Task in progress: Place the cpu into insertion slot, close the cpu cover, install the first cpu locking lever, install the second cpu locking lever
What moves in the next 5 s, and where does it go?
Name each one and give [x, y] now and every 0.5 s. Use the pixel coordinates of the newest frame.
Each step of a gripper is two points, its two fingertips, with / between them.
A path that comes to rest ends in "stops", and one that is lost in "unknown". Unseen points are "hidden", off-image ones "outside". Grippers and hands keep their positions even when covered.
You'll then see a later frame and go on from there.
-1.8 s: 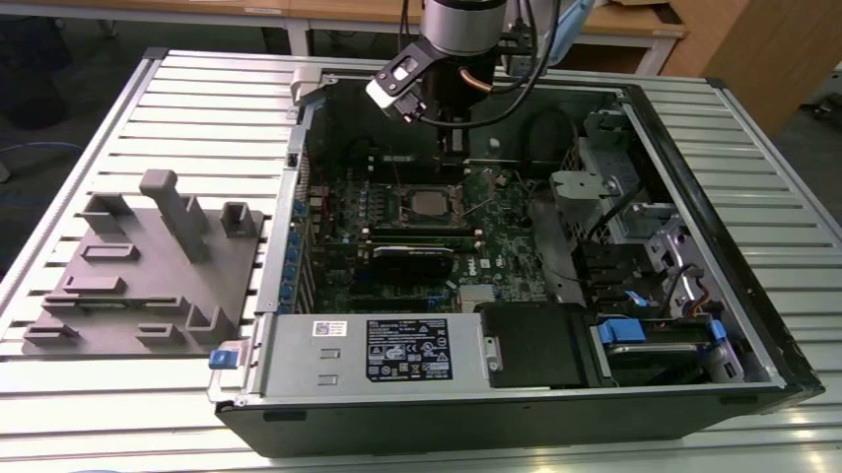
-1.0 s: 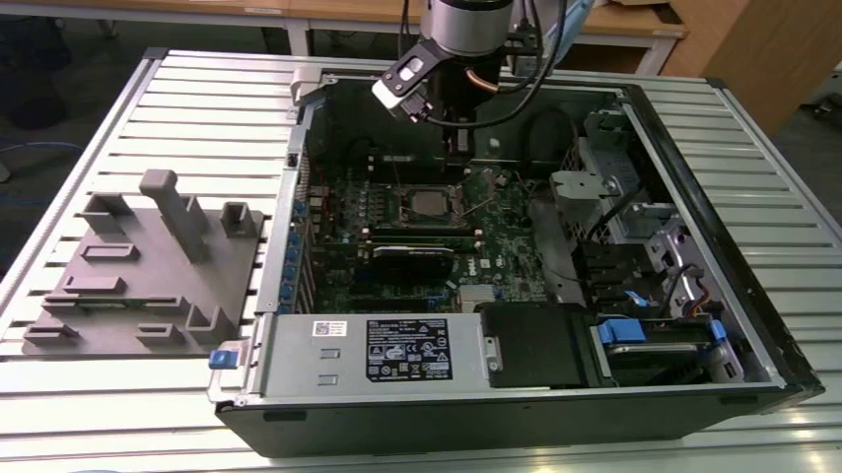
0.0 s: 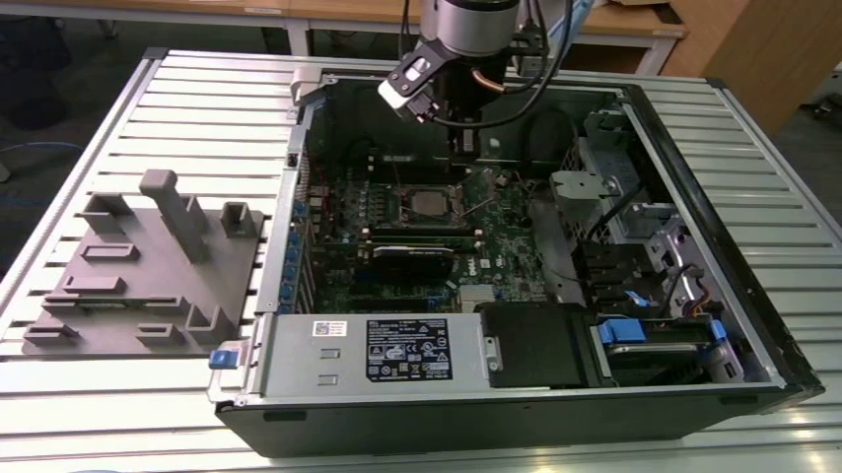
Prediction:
gripper: [453, 210]/[453, 210] [455, 210]/[455, 210] [456, 210]/[456, 210] [458, 210]/[458, 210] [458, 210]/[458, 210] [459, 210]/[459, 210] [461, 210]/[461, 210] [465, 210]/[465, 210] [470, 210]/[470, 210] [475, 210]/[475, 210] [480, 210]/[480, 210]

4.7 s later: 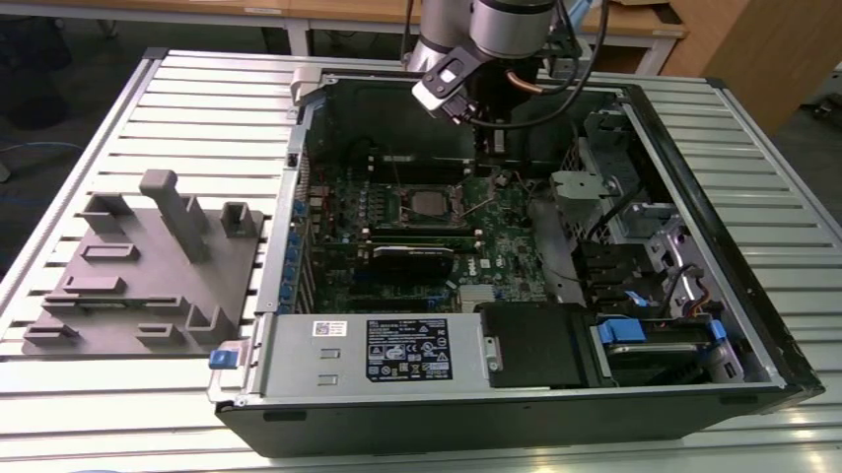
gripper: [477, 210]/[477, 210] [481, 210]/[481, 210] [486, 210]/[486, 210] [492, 210]/[492, 210] [498, 210]/[497, 210] [502, 209]/[502, 209] [503, 213]/[502, 213] [501, 217]/[501, 217] [501, 218]/[501, 218] [499, 219]/[499, 219] [492, 219]/[492, 219]

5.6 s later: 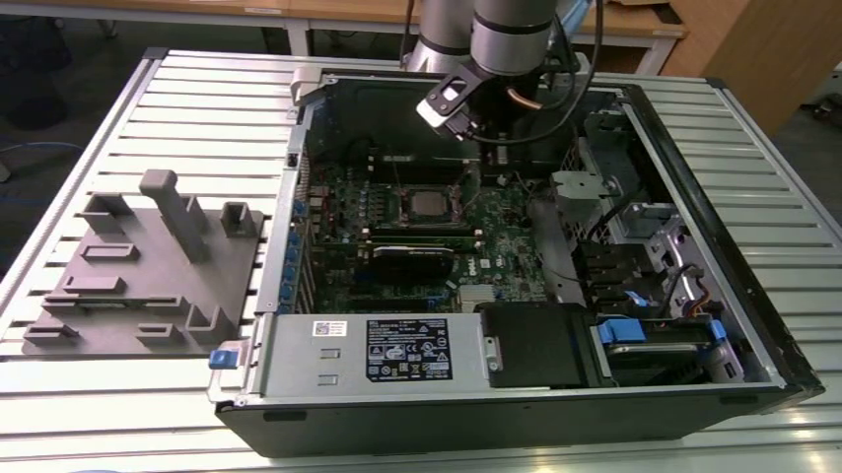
metal cpu locking lever: [468, 201] [463, 199] [459, 197] [458, 197] [457, 197] [456, 197] stops
gripper: [483, 219]/[483, 219] [474, 219]/[474, 219] [466, 219]/[466, 219] [462, 219]/[462, 219] [462, 219]/[462, 219] [456, 220]/[456, 220] [451, 221]/[451, 221] [450, 221]/[450, 221] [448, 222]/[448, 222] [443, 223]/[443, 223] [440, 226]/[440, 226]

